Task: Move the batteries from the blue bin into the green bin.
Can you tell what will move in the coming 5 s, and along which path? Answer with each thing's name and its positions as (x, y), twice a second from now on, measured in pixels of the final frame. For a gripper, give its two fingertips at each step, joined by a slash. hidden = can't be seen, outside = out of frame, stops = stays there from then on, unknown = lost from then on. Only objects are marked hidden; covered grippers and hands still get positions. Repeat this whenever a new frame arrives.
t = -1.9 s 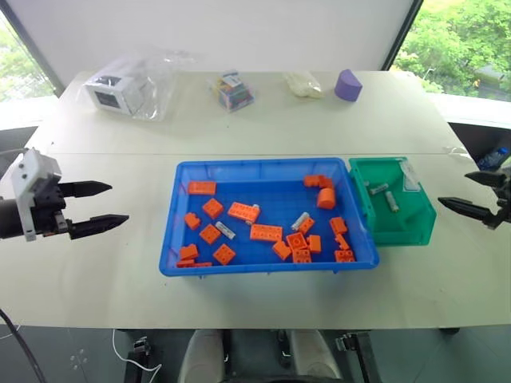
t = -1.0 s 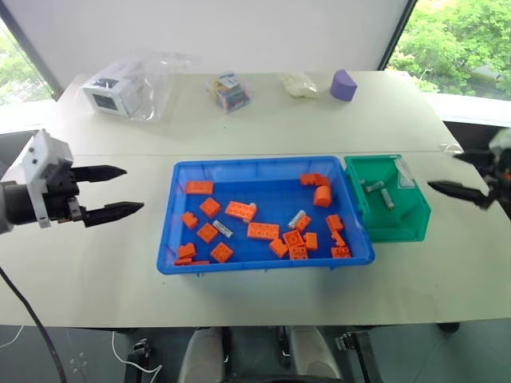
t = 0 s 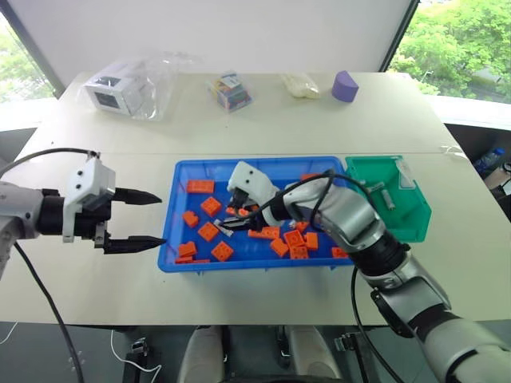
grey battery: (224, 229) (226, 225) (241, 194) (354, 187) (378, 203) (378, 207) (378, 207) hidden (378, 207) (378, 207) hidden
long orange brick: (242, 211) hidden (242, 211) (242, 211) (242, 211) (242, 211) (239, 211) (290, 176) (366, 168) (306, 159) (289, 190)
left gripper: (162, 200)/(167, 241) (167, 200)/(172, 241) (186, 197)/(190, 237) (198, 194)/(204, 234) (201, 190)/(207, 230) (197, 195)/(203, 234) (194, 194)/(202, 233) (196, 189)/(204, 229) (203, 187)/(210, 227) (204, 183)/(211, 221) (202, 184)/(211, 222)
right gripper: (228, 206)/(220, 225) (227, 219)/(223, 237) (249, 191)/(244, 201) (362, 187)/(355, 193) (325, 158)/(314, 180) (253, 194)/(243, 213) (232, 204)/(228, 219) (288, 168)/(278, 182) (367, 160)/(352, 172) (300, 149)/(287, 165) (270, 171)/(254, 193)

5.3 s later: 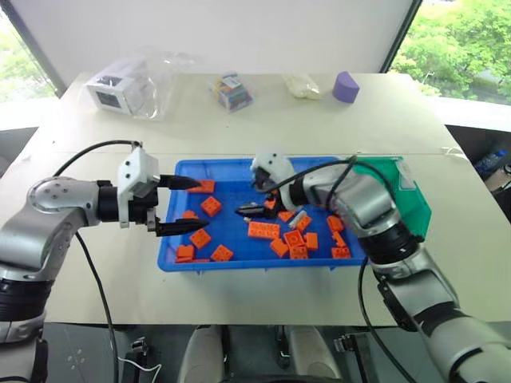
grey battery: hidden (378, 207) hidden (374, 216) (368, 221) hidden hidden hidden hidden hidden hidden
grey battery: (251, 212) (255, 206) (276, 174) (345, 176) (366, 192) hidden hidden hidden hidden hidden hidden
grey battery: (299, 220) hidden (299, 220) (299, 220) (299, 220) (299, 220) (299, 220) (299, 220) (299, 220) (300, 215) (335, 195)
left gripper: (201, 184)/(210, 223) (201, 181)/(210, 220) (202, 179)/(211, 217) (208, 177)/(215, 215) (210, 177)/(217, 215) (206, 179)/(213, 217) (204, 176)/(212, 215) (205, 172)/(214, 210) (206, 169)/(215, 207) (207, 170)/(216, 207) (211, 169)/(220, 207)
right gripper: (252, 184)/(235, 211) (256, 202)/(245, 220) (282, 167)/(267, 184) (345, 146)/(324, 166) (338, 167)/(316, 191) (300, 203)/(283, 225) (301, 207)/(285, 228) (302, 207)/(286, 229) (304, 210)/(290, 227) (303, 208)/(289, 220) (346, 180)/(325, 196)

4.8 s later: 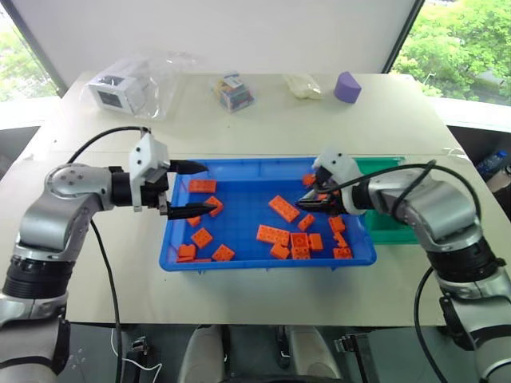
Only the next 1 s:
grey battery: (306, 198) (378, 190) (378, 209)
left gripper: (208, 168)/(218, 207) (215, 170)/(223, 207) (161, 151)/(168, 189)
right gripper: (312, 189)/(295, 204) (396, 166)/(370, 184) (430, 159)/(414, 197)

